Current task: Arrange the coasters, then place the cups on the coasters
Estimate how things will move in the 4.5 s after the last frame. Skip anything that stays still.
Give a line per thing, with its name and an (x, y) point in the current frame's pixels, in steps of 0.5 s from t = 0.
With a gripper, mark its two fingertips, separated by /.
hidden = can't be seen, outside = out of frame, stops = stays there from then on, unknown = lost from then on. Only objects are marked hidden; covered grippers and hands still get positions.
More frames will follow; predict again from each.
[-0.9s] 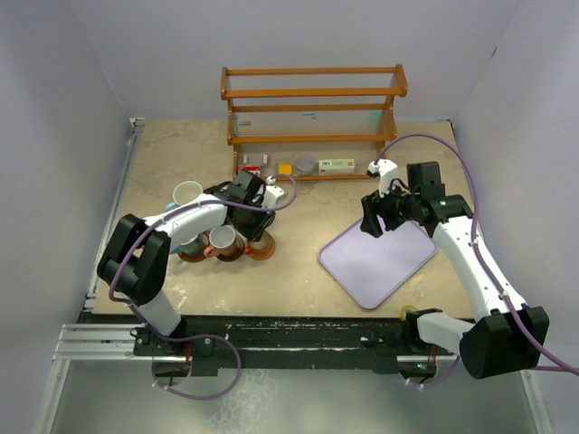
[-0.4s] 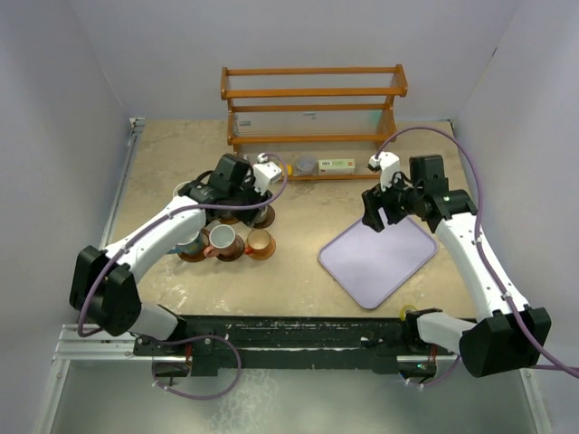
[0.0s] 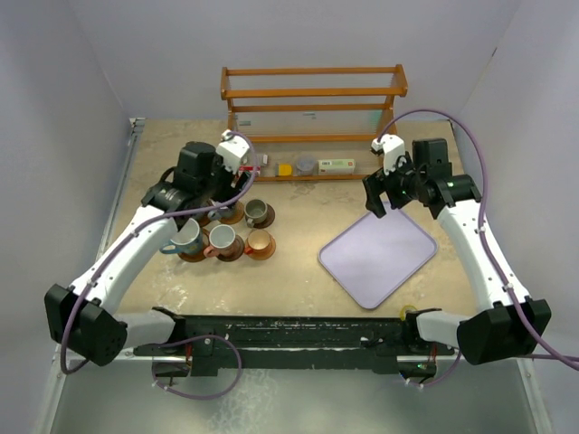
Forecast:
robot's left gripper: (216, 174)/(239, 190) (162, 153)/(198, 160) (149, 149)/(186, 151) (148, 148)/(185, 151) (149, 158)/(186, 161) (148, 165)/(187, 169) (145, 166)/(184, 170) (138, 167)/(178, 169) stops
robot's right gripper: (367, 205)/(392, 188) (377, 190)/(408, 174) (381, 174)/(415, 163) (384, 179)/(419, 169) (390, 194)/(426, 185) (393, 196)/(430, 187) (406, 197)/(445, 190) stops

